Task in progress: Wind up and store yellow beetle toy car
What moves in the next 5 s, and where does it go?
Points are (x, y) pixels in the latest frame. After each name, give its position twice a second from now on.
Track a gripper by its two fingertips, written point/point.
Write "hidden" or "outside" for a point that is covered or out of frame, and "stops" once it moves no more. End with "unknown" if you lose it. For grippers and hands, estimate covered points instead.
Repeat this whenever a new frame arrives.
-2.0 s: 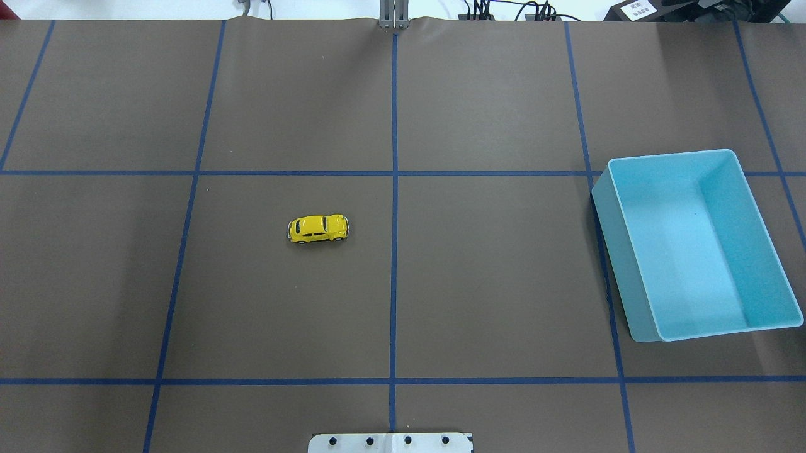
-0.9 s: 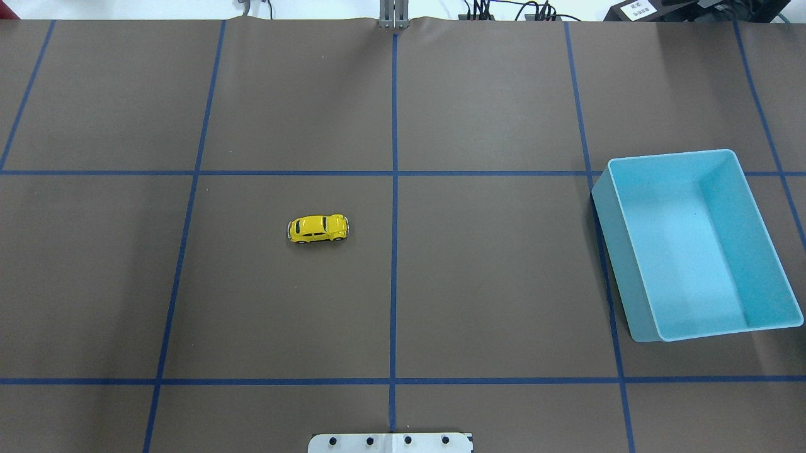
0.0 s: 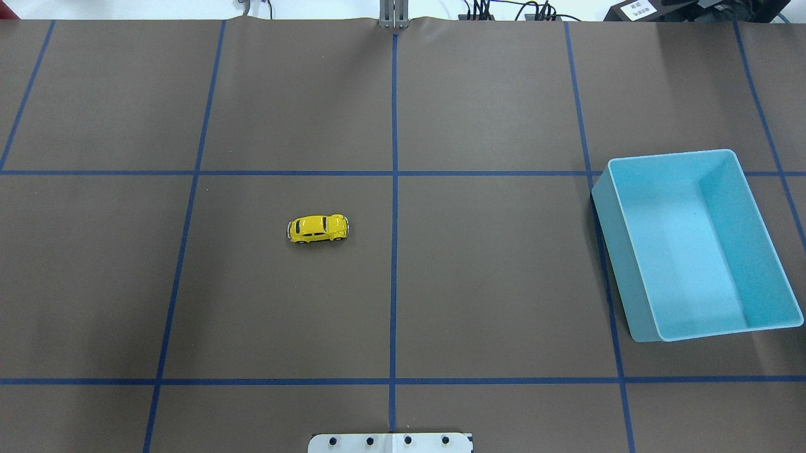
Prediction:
robot's left gripper: outside outside/(30, 209) (160, 206)/(187, 236) (268, 216)/(291, 251) (327, 198)/(349, 234) (311, 173)/(312, 217) (305, 169)/(296, 213) (330, 189)/(324, 232) (332, 198)/(327, 234) (334, 202)/(329, 237) (340, 207)/(335, 242)

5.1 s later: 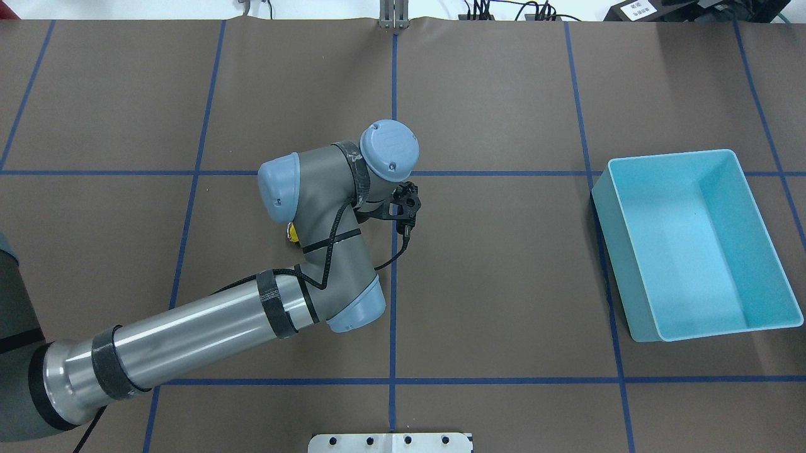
yellow beetle toy car: (319, 229) (319, 229) hidden (324, 226) hidden hidden hidden hidden (311, 223) (267, 218) (237, 213)
robot's left gripper: (340, 209)/(335, 244) (340, 213)/(336, 241) (338, 212)/(338, 219) (327, 208)/(327, 211) (340, 203)/(341, 236) (336, 207)/(338, 247) (339, 209)/(340, 245) (342, 216)/(343, 239) (338, 205)/(338, 228) (283, 206)/(283, 230) (255, 198)/(252, 222)

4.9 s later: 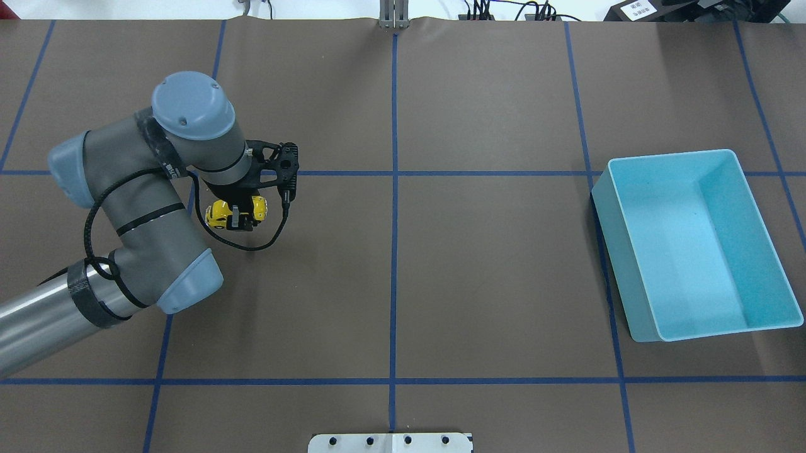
yellow beetle toy car: (237, 213) (238, 213) (240, 215) (242, 216) (242, 217) (237, 218) (231, 219) (219, 225) (208, 229) (205, 231) (200, 232)
robot's left gripper: (257, 200)/(255, 224) (257, 201)/(253, 224) (258, 204)/(254, 226) (261, 204)/(257, 227) (262, 204)/(257, 227) (258, 205)/(253, 227) (251, 208)/(247, 231) (240, 213)/(235, 236) (231, 219)/(226, 242) (227, 220)/(222, 243) (223, 222)/(218, 244)

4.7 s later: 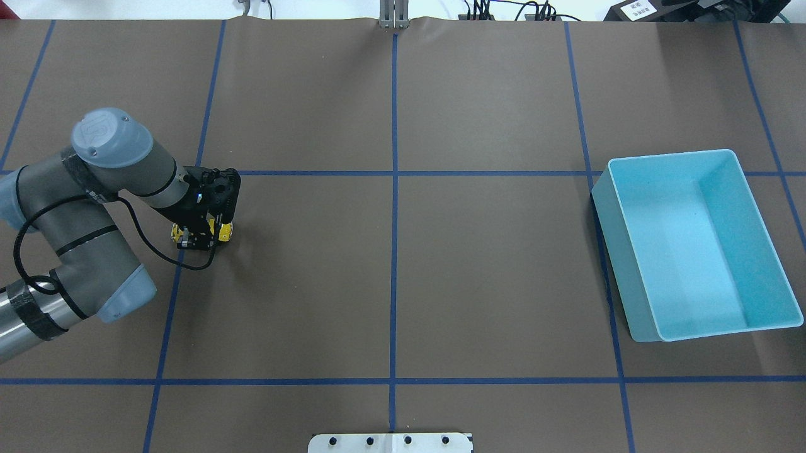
yellow beetle toy car: (203, 232) (197, 232) (192, 233) (187, 233) (180, 234) (172, 236) (163, 238) (157, 239) (221, 242) (366, 248) (512, 254)
robot's left gripper: (225, 221)/(220, 243) (221, 222)/(215, 245) (215, 223)/(209, 245) (210, 222)/(204, 245) (204, 224)/(198, 247) (196, 225)/(190, 247) (187, 228)/(180, 250) (181, 230)/(174, 252) (180, 228)/(172, 252) (180, 216)/(167, 258) (161, 198)/(150, 240)

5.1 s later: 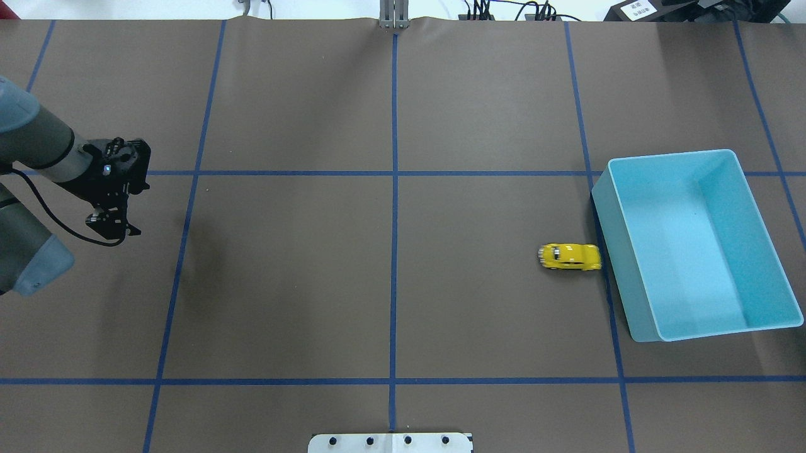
robot's left gripper: (148, 190)/(140, 232) (89, 159)/(107, 194) (12, 139)/(51, 158) outside outside outside outside outside outside outside outside
robot's right gripper: outside outside outside (743, 141)/(794, 123) (680, 196)/(711, 154) (665, 220)/(664, 167) (627, 247)/(617, 197) (601, 264)/(588, 216) (584, 279)/(572, 233) (580, 281)/(567, 236) (581, 283)/(568, 238)

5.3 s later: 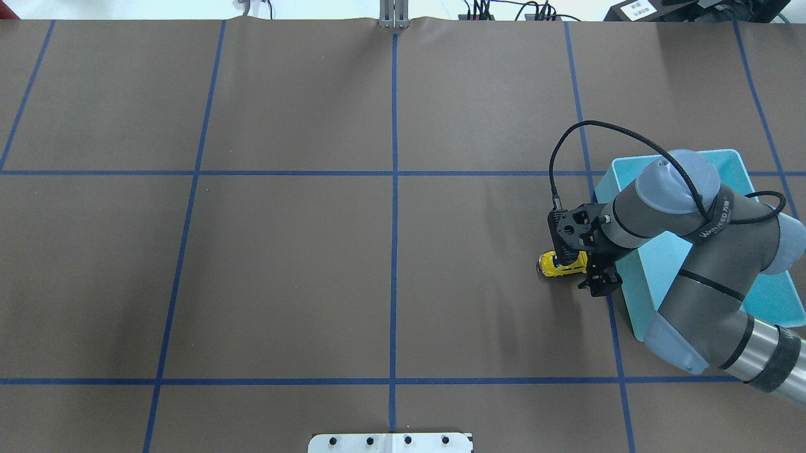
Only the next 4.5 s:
yellow beetle toy car: (569, 262) (569, 262) (569, 243) (601, 199) (685, 191) (715, 222) (705, 241) (687, 252) (679, 259) (676, 263)
robot's right gripper: (580, 285)/(568, 242) (577, 284)/(565, 243) (567, 270)/(561, 248) (592, 200)/(588, 175) (697, 210)/(688, 183) (722, 233)/(711, 210) (712, 253)/(701, 232) (690, 264)/(679, 243) (690, 274)/(674, 244) (710, 246)/(694, 200)

